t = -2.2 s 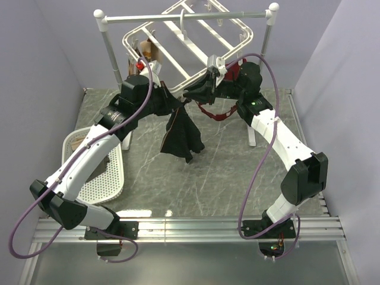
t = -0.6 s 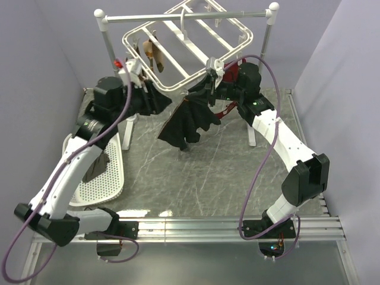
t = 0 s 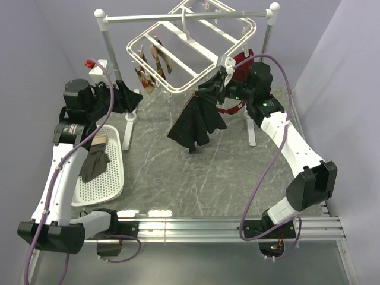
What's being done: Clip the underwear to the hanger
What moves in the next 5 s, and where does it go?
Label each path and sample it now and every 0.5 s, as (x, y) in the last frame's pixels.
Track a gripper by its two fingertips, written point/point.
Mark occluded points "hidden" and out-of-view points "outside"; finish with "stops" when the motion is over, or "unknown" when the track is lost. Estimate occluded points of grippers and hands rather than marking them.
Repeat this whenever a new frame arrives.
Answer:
black underwear: (196, 122) (190, 122) (189, 124) (189, 126) (192, 126) (196, 126) (197, 125) (201, 124) (203, 123) (213, 117) (214, 115)
white clip hanger: (191, 41) (187, 42) (188, 41) (189, 41) (187, 42) (185, 43) (188, 41) (190, 38) (182, 40) stops
red bra: (239, 76) (229, 84) (228, 86) (227, 85) (229, 78) (230, 72) (234, 69) (238, 64) (227, 62) (222, 58) (221, 56)
tan argyle garment: (152, 64) (146, 58) (148, 59) (151, 59) (149, 62) (148, 64) (148, 67) (148, 68) (136, 72) (139, 83) (137, 81)
robot's left gripper: (130, 94)/(142, 96) (141, 80)/(150, 84) (149, 78)/(150, 79) (154, 82)/(154, 82) (156, 89)/(156, 89) (158, 92)/(158, 92) (146, 87)/(157, 91) (152, 87)/(159, 94) (170, 93)/(174, 99) (173, 91)/(177, 97) (174, 90)/(178, 96)
robot's right gripper: (196, 92)/(197, 87) (201, 90)/(203, 85) (201, 90)/(203, 85) (197, 97)/(199, 93) (173, 103)/(174, 101) (162, 97)/(164, 96) (165, 96)/(168, 95) (174, 95)/(177, 93) (178, 96)/(181, 95) (179, 98)/(184, 96) (187, 90)/(189, 89)

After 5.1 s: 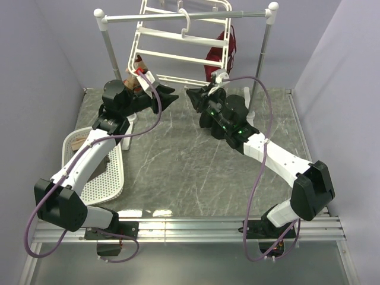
robot's left gripper: (175, 90)/(178, 96) (178, 90)/(183, 97) (180, 87)/(184, 93) (184, 86)/(187, 90) (187, 89)/(187, 89) (182, 88)/(187, 93) (176, 86)/(184, 91) (180, 88)/(188, 92) (179, 89)/(187, 91) (171, 88)/(180, 90) (173, 90)/(182, 92)
robot's right gripper: (187, 90)/(188, 90) (183, 95)/(187, 93) (183, 95)/(188, 92) (182, 96)/(187, 92) (181, 96)/(186, 92) (182, 95)/(184, 93) (179, 97)/(182, 95) stops

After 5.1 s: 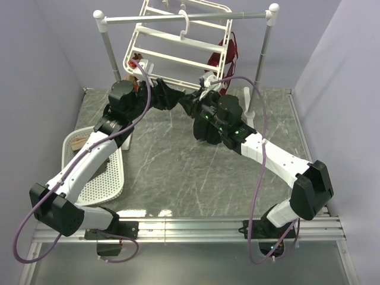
robot's left gripper: (174, 90)/(183, 93) (177, 90)/(185, 92) (179, 89)/(185, 90) (180, 89)/(184, 90) (180, 88)/(183, 89) (177, 88)/(183, 88) (176, 87)/(183, 87) (179, 86)/(180, 86) (179, 86)/(180, 86) (182, 87)/(182, 87) (182, 88)/(183, 88)
robot's right gripper: (178, 98)/(180, 97) (177, 98)/(180, 97) (177, 98)/(179, 96) (176, 101)/(181, 97) (179, 97)/(180, 97) (178, 98)/(180, 97) (178, 98)/(180, 97) (176, 102)/(182, 96) (183, 125)/(192, 109) (218, 141)/(217, 126) (231, 147)/(224, 134)

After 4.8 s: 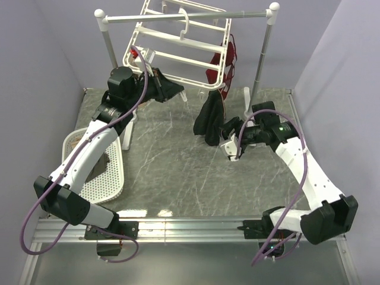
black underwear: (211, 119) (211, 119) (210, 119) (211, 119) (212, 119) (211, 119) (211, 119) (210, 119) (208, 122) (204, 124) (200, 123)
robot's right gripper: (226, 141)/(220, 128) (232, 143)/(225, 131) (225, 139)/(218, 127) (221, 136)/(215, 124) (216, 138)/(208, 126) (214, 133)/(206, 123) (220, 134)/(212, 126) (218, 133)/(215, 130) (203, 119)/(203, 119) (193, 121)/(193, 121) (189, 113)/(189, 113)

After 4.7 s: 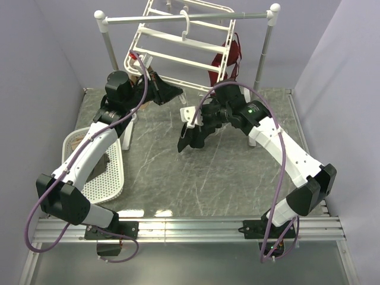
red bra: (225, 63) (226, 64) (229, 64) (230, 65) (224, 65) (237, 62) (228, 63) (230, 64) (223, 64) stops
robot's right gripper: (192, 118)/(192, 118) (188, 110)/(188, 110) (185, 110)/(185, 110) (186, 110)/(186, 110) (187, 108)/(187, 108) (191, 102)/(191, 102) (192, 105)/(192, 105) (189, 105)/(189, 105) stops

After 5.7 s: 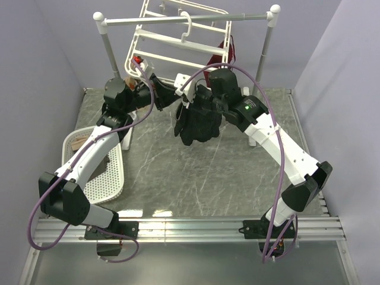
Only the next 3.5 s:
black underwear: (198, 121) (199, 119) (198, 119) (194, 116) (198, 115) (204, 114) (203, 111) (197, 112)
red bra: (221, 63) (224, 63) (222, 63) (224, 60) (225, 58) (223, 56) (219, 55) (223, 57)
tan argyle garment: (137, 85) (139, 86) (138, 87) (137, 84) (140, 85) (146, 90) (145, 89) (142, 83)
robot's left gripper: (184, 93)/(185, 93) (185, 94)/(185, 94) (183, 93)/(185, 96) (181, 94)/(190, 109) (171, 100)/(181, 116) (150, 112)/(163, 123) (138, 121)/(155, 124) (124, 125)/(144, 128)
robot's right gripper: (188, 100)/(188, 100) (187, 98)/(187, 98) (186, 99)/(186, 99) (185, 95)/(185, 95) (189, 93)/(189, 93) (203, 99)/(203, 99) (212, 110)/(225, 91) (235, 136)/(253, 123)

